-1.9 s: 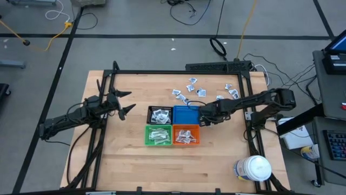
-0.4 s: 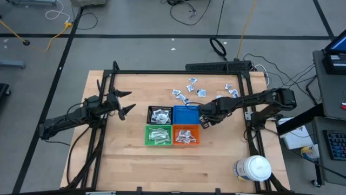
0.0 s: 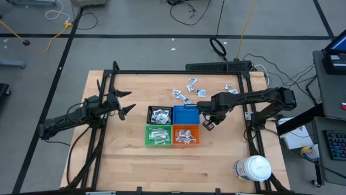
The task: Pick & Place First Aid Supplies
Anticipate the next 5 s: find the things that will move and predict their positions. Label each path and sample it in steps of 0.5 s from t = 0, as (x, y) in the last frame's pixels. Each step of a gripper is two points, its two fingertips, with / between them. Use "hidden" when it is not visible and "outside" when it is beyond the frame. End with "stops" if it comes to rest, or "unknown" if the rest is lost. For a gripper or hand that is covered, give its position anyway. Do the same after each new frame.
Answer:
robot's right gripper: (216, 120)/(216, 120) (216, 122)/(216, 122) (201, 126)/(201, 126) (192, 128)/(192, 128) (189, 133)/(189, 133) (188, 135)/(188, 134) (187, 137)/(187, 130) (186, 131)/(187, 123) (190, 120)/(194, 115) (208, 101)/(214, 98) (218, 92)/(224, 90)

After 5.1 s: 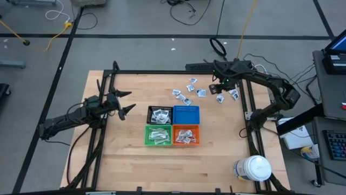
white and blue packet: (220, 99) (220, 99) (220, 99) (220, 99) (218, 95) (216, 90) hidden hidden hidden hidden hidden
robot's right gripper: (218, 91)/(224, 89) (216, 94)/(223, 93) (215, 98)/(220, 97) (217, 98)/(217, 98) (216, 93)/(216, 93) (212, 90)/(212, 90) (204, 102)/(204, 102) (199, 111)/(199, 111) (193, 110)/(193, 110) (189, 110)/(189, 110) (185, 115)/(185, 115)

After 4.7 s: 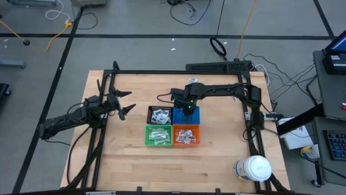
robot's right gripper: (186, 113)/(186, 113) (185, 117)/(185, 116) (184, 118)/(186, 113) (183, 112)/(185, 107) (188, 100)/(191, 96) (218, 86)/(224, 85) (233, 91)/(239, 92) (231, 93)/(237, 94) (231, 96)/(236, 97) (233, 97)/(233, 97) (234, 87)/(234, 87)

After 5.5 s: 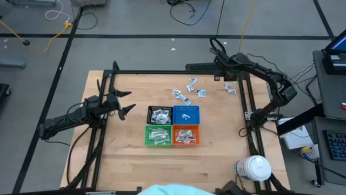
robot's right gripper: (229, 79)/(229, 79) (208, 86)/(208, 86) (193, 106)/(193, 106) (189, 115)/(189, 115) (188, 118)/(188, 118) (186, 118)/(188, 113) (191, 110)/(193, 105) (197, 96)/(201, 92) (211, 80)/(216, 79) (224, 80)/(230, 80) (226, 81)/(231, 82)

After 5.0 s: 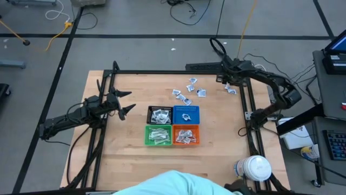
white and blue packet: (228, 87) hidden hidden hidden hidden hidden hidden (191, 106) (184, 113) (181, 116) hidden
robot's right gripper: (226, 81)/(231, 82) (225, 86)/(230, 87) (225, 86)/(228, 86) (226, 84)/(227, 84) (229, 77)/(229, 77) (217, 76)/(217, 76) (199, 94)/(199, 94) (194, 110)/(194, 110) (188, 116)/(188, 116) (182, 117)/(182, 117) (182, 119)/(183, 115)

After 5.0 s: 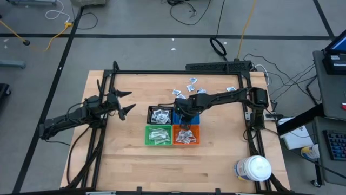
robot's right gripper: (182, 119)/(183, 115) (193, 113)/(195, 108) (201, 106)/(203, 101) (210, 89)/(215, 87) (222, 83)/(227, 84) (231, 87)/(236, 89) (228, 86)/(233, 89) (229, 87)/(231, 88) (229, 84)/(229, 84) (227, 76)/(227, 76) (218, 73)/(218, 73)

